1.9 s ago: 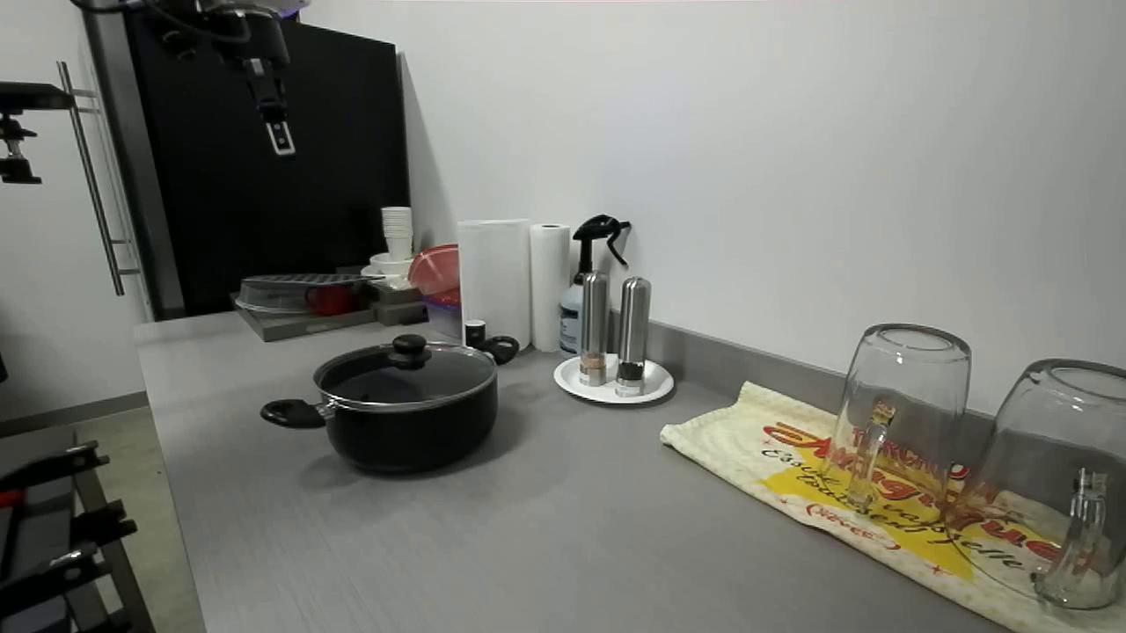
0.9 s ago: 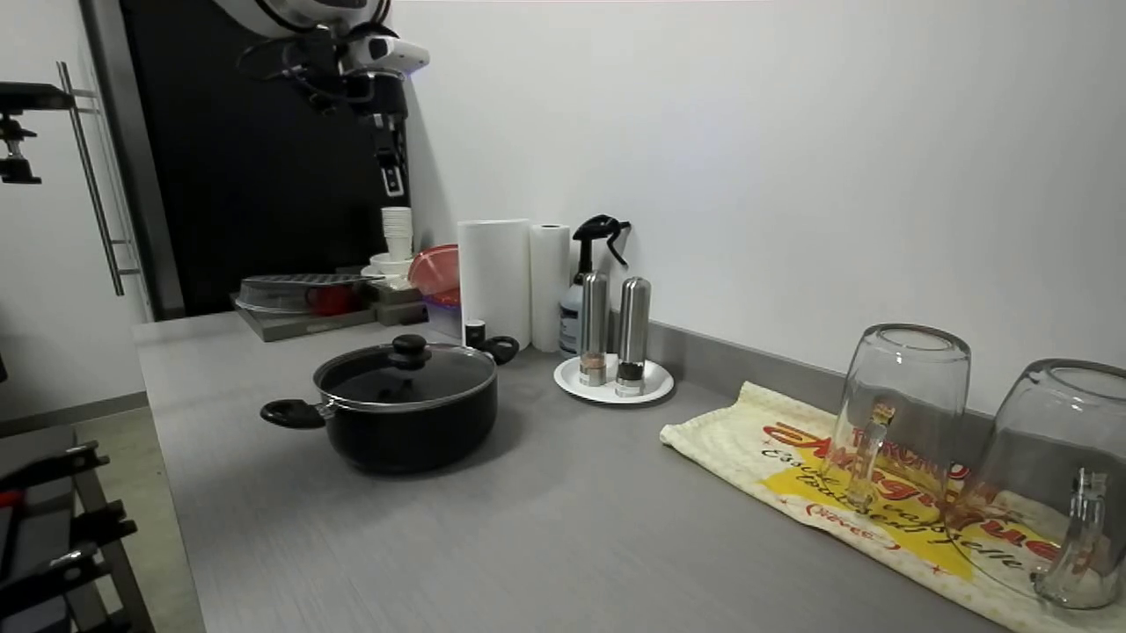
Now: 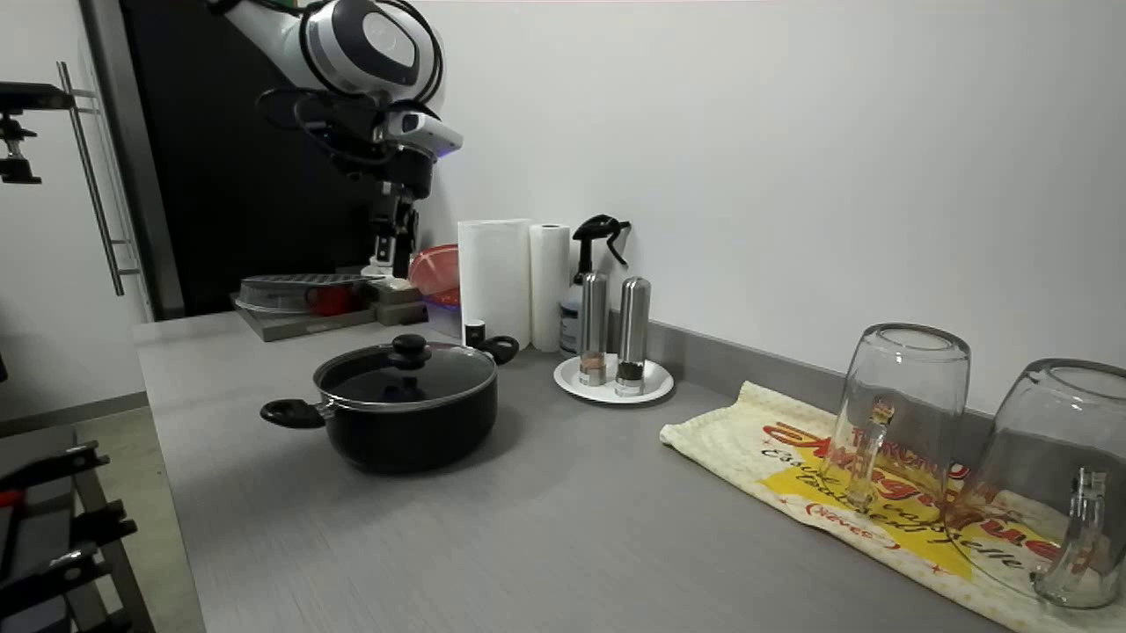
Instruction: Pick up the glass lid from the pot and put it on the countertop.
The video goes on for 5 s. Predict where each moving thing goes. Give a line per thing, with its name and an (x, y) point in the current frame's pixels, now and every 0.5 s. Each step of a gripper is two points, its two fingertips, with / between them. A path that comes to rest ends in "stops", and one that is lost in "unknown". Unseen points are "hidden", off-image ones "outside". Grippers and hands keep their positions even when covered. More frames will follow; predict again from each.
gripper: (385, 268)/(401, 279) (370, 294)/(388, 303) (390, 310)/(414, 311) (399, 329)/(427, 327) (398, 325)/(425, 320) (401, 326)/(428, 321) (396, 334)/(425, 330) (392, 341)/(422, 337) (395, 347)/(419, 342) (398, 349)/(414, 347) (404, 334)/(418, 331)

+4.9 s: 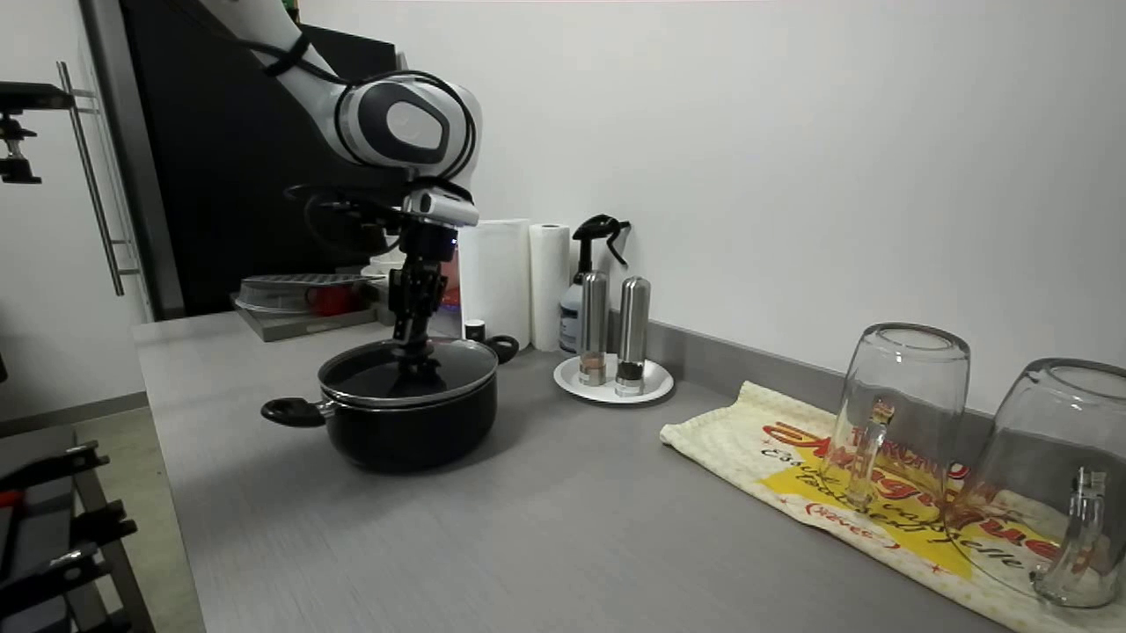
glass lid with black knob: (408, 368) (389, 319) (368, 276) (330, 278) (326, 312) (311, 346) (307, 360) (312, 365) (313, 372) stops
gripper: (401, 344)/(416, 341) (402, 290)/(413, 288) (363, 252)/(368, 251) (330, 261)/(331, 259) (329, 294)/(329, 292) (312, 331)/(311, 329) (308, 342)/(306, 340) (314, 345)/(314, 343) (313, 351)/(314, 349) stops

